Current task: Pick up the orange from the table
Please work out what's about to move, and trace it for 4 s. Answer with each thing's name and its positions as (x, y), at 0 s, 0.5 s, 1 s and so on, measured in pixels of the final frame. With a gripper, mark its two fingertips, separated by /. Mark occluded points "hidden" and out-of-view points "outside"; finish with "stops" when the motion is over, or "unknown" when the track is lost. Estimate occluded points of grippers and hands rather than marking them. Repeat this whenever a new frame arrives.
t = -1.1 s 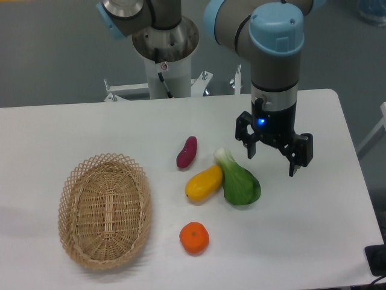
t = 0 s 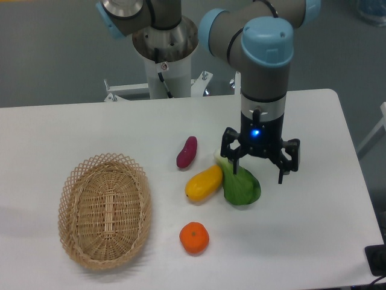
orange: (194, 237) (194, 237) (194, 237) (194, 237) (194, 237) (194, 237) (207, 236) (220, 234) (233, 233)
gripper: (279, 180)/(238, 171) (252, 198)/(215, 188) (222, 223)/(188, 211) (213, 229)/(181, 219) (213, 236)/(180, 230) (213, 241)/(180, 235) (207, 242)/(182, 237) (212, 243)/(187, 238) (251, 235)/(221, 227)

